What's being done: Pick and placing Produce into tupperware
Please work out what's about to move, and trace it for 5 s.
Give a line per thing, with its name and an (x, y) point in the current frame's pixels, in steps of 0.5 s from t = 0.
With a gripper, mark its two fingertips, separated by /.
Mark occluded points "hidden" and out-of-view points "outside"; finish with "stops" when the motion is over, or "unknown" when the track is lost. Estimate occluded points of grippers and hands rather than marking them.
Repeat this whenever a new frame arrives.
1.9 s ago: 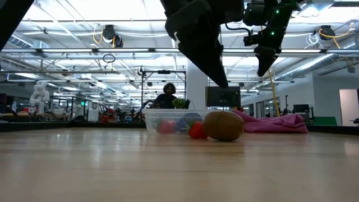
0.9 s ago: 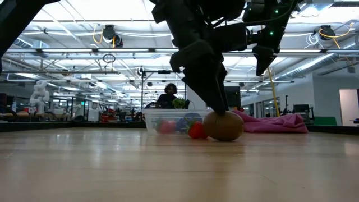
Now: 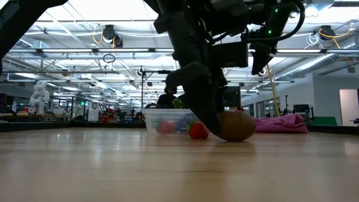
brown kiwi: (234, 126) (238, 126) (239, 126) (241, 126) (242, 126) (243, 126) (243, 126) (243, 120) (241, 105) (240, 89) (209, 91)
robot's left gripper: (223, 127)/(217, 132) (223, 126)/(220, 131) (219, 128)/(216, 132) (219, 127)/(219, 131) (222, 124)/(226, 127) (230, 117)/(237, 115) (237, 117)/(247, 114) (236, 134)/(247, 136) (239, 135)/(246, 137) (242, 113)/(248, 112) (191, 96)/(195, 97)

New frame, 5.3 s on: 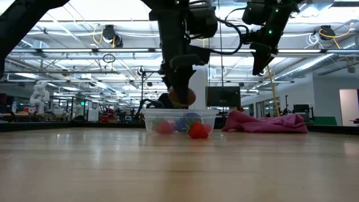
brown kiwi: (182, 97) (171, 116) (173, 120) stops
robot's left gripper: (179, 101)/(184, 103) (164, 121)/(169, 123) (170, 124)/(175, 125) (172, 111)/(177, 113) (182, 86)/(192, 80) (170, 102)/(182, 97) (172, 109)/(185, 102) (195, 108)/(214, 100) (193, 114)/(212, 112) (189, 113)/(207, 114) (188, 125)/(206, 128)

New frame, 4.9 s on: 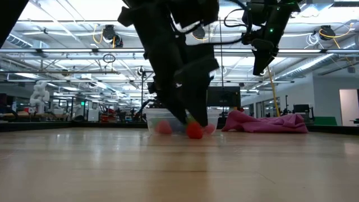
red strawberry with green leaves: (195, 129) (195, 129) (198, 129) (203, 129) (213, 129) (219, 129) (219, 128) (219, 128) (219, 128) (235, 129) (267, 130)
robot's left gripper: (188, 122)/(206, 124) (190, 126)/(208, 130) (191, 132)/(210, 135) (198, 133)/(210, 134) (206, 131)/(214, 131) (206, 132)/(217, 131) (213, 128)/(230, 125) (215, 122)/(231, 119) (214, 112)/(228, 111) (222, 121)/(237, 119) (225, 135)/(240, 135)

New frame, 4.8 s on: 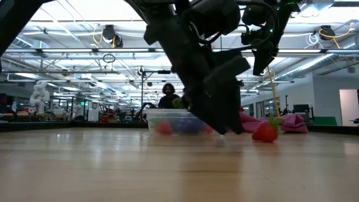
red strawberry with green leaves: (266, 130) (267, 130) (267, 130) (267, 130) (267, 130) (267, 130) (267, 130) (267, 130) (267, 131) (259, 130) (260, 130)
robot's left gripper: (223, 133)/(238, 133) (226, 118)/(243, 114) (214, 16)/outside (170, 28)/(185, 17) (138, 43)/(145, 47) (121, 51)/(126, 55) (111, 51)/(117, 51) stops
robot's right gripper: (255, 74)/(257, 74) (256, 77)/(256, 79) (235, 61)/(233, 65) (245, 37)/(239, 46) (263, 74)/(256, 79) (260, 103)/(253, 107) (255, 104)/(248, 110) (267, 100)/(256, 110) (267, 114)/(257, 123) (272, 129)/(261, 136) (270, 131)/(261, 136)

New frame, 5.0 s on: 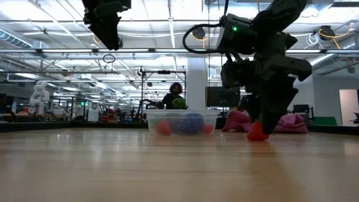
red strawberry with green leaves: (260, 130) (261, 130) (240, 114) (210, 87) (197, 99) (199, 108) (200, 120) stops
robot's left gripper: (112, 50)/(118, 51) (112, 50)/(118, 51) (112, 50)/(118, 51) (112, 50)/(118, 51) (112, 50)/(118, 51) (113, 50)/(118, 51) (114, 46)/(118, 47) outside outside outside (96, 17)/outside
robot's right gripper: (270, 131)/(261, 136) (268, 132)/(262, 136) (249, 116)/(245, 120) (209, 82)/(206, 86) (200, 100)/(200, 102) (202, 106)/(201, 108) (191, 88)/(190, 91) outside outside outside (252, 18)/(247, 29)

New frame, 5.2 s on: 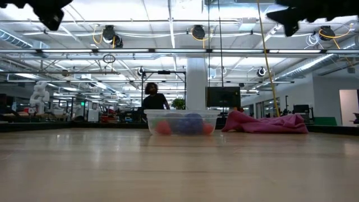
robot's left gripper: outside (82, 31)/(67, 12) (94, 36)/(82, 22) (91, 39)/(75, 22) (103, 38)/(90, 22) (108, 37)/(97, 21) stops
robot's right gripper: (272, 1)/(264, 14) (288, 12)/(278, 26) (269, 36)/(263, 45) (279, 34)/(268, 45) (274, 46)/(266, 55) (272, 45)/(265, 53) (278, 30)/(270, 39) stops

